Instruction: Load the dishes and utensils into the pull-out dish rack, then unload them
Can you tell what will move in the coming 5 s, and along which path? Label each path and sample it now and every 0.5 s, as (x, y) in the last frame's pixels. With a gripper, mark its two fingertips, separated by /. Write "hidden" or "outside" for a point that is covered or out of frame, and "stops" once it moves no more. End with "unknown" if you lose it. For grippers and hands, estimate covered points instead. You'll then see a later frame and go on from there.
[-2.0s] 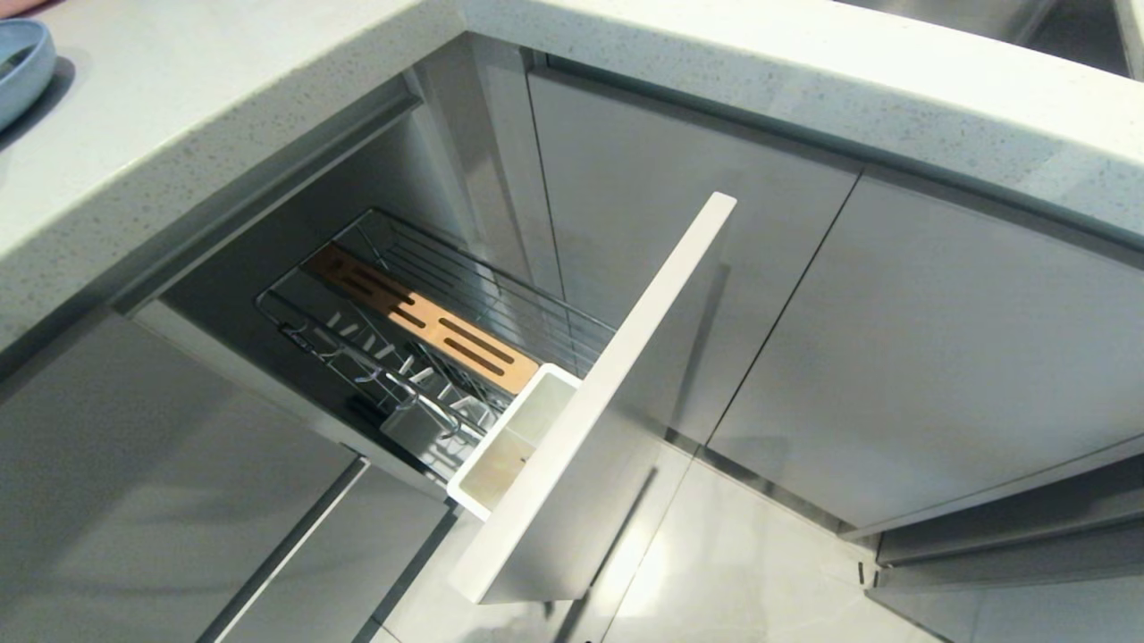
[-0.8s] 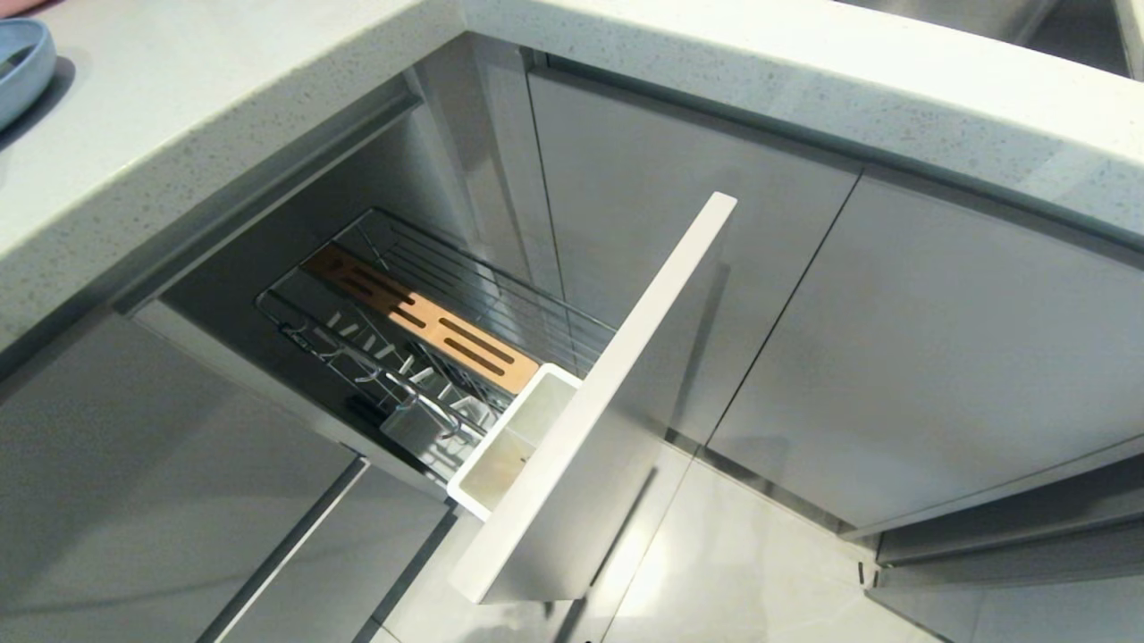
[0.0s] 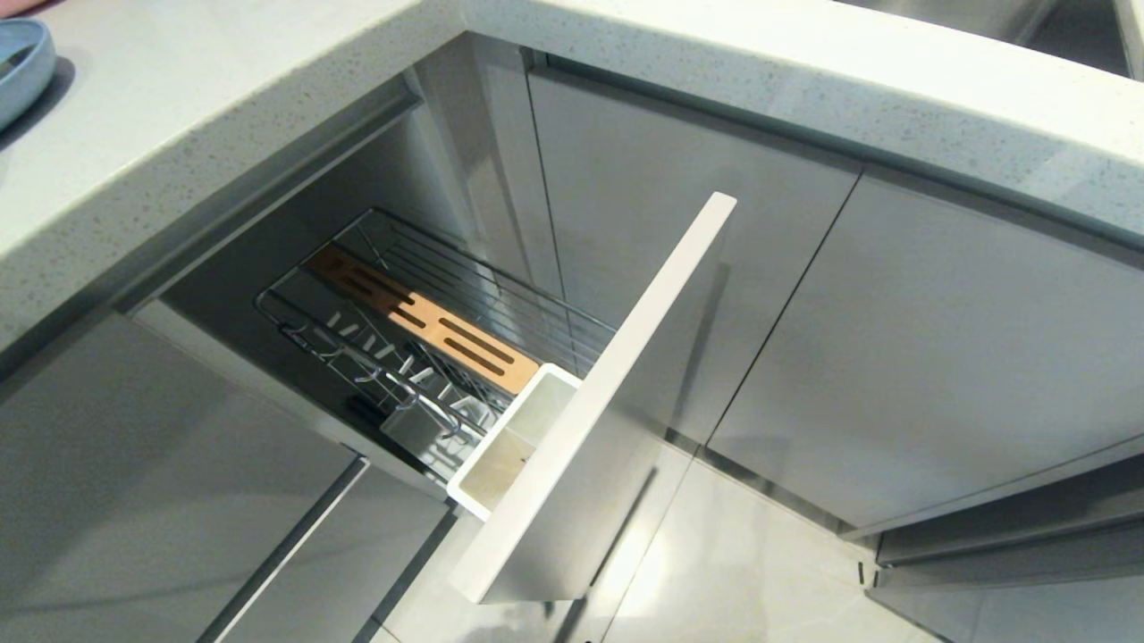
pull-out dish rack drawer: (518, 397) (518, 397) (518, 397) (518, 397) (518, 397) (518, 397) (518, 397) (518, 397) (518, 397) (515, 394) (499, 384)
robot's left gripper: outside outside outside outside outside outside outside (396, 146)/(397, 144) (601, 355)/(603, 355) (635, 438)/(638, 438) (613, 429)/(616, 429)

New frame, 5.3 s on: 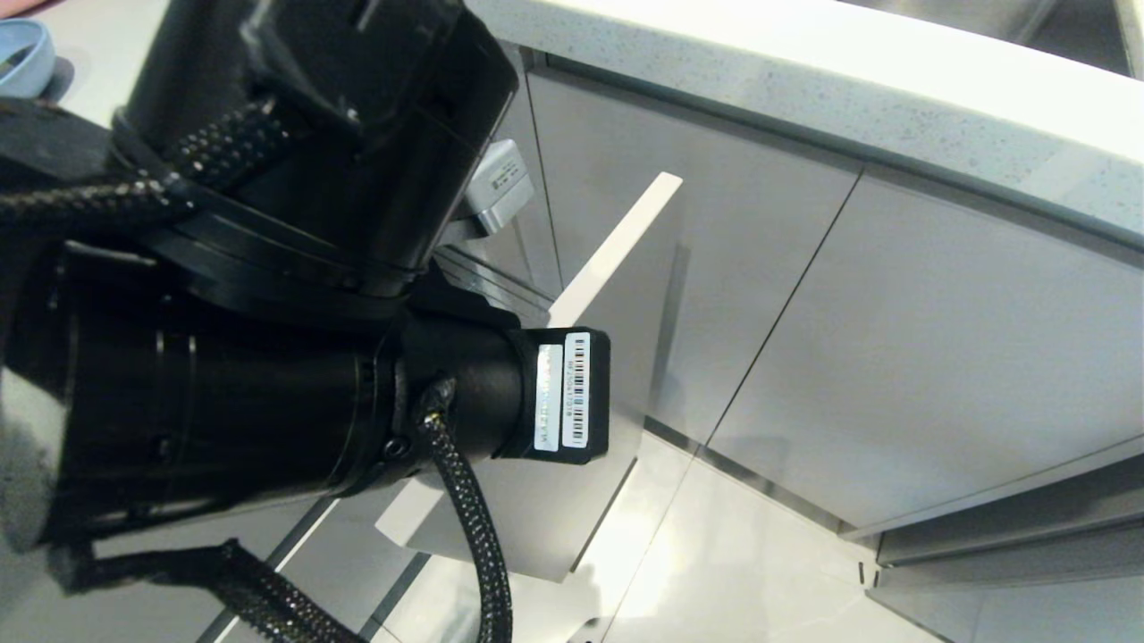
pull-out dish rack drawer: (488, 377) (460, 356) (441, 342) (400, 318) (359, 292) (342, 281) stops
robot's left gripper: (583, 399)/(585, 400) (524, 352)/(527, 352) (480, 324)/(482, 324) (397, 275)/(400, 275) (311, 234)/(313, 234) (311, 238)/(313, 238) (256, 171)/(259, 170) outside outside outside outside

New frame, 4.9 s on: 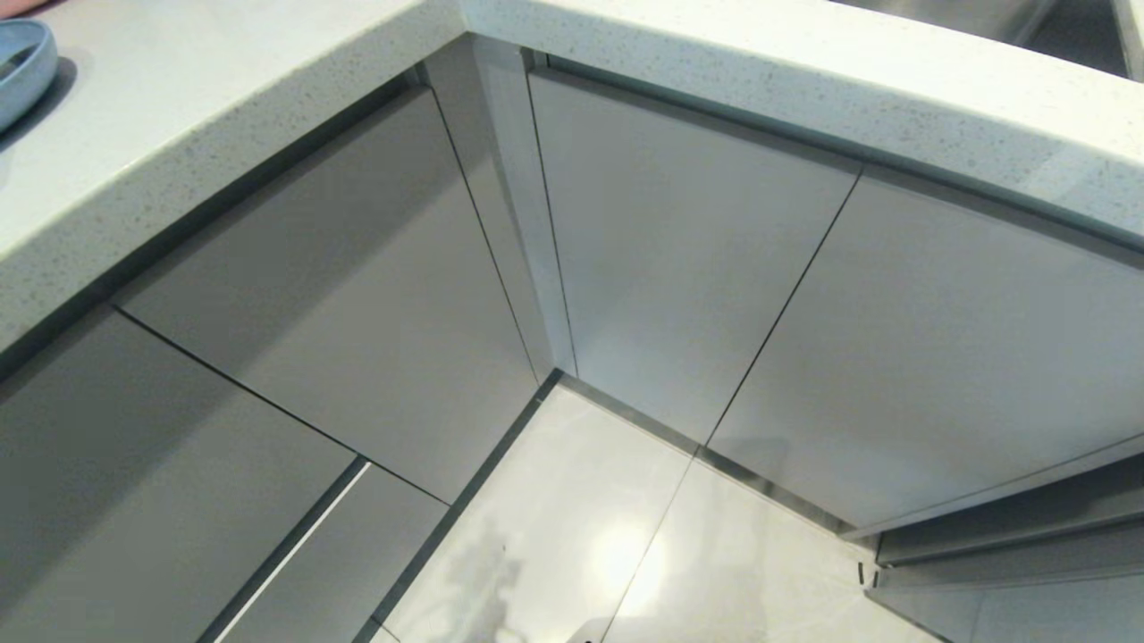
pull-out dish rack drawer: (341, 280) (341, 280) (357, 296) (373, 314) (395, 339) (420, 373) (439, 407) (453, 438) (465, 465) (471, 479) (472, 480)

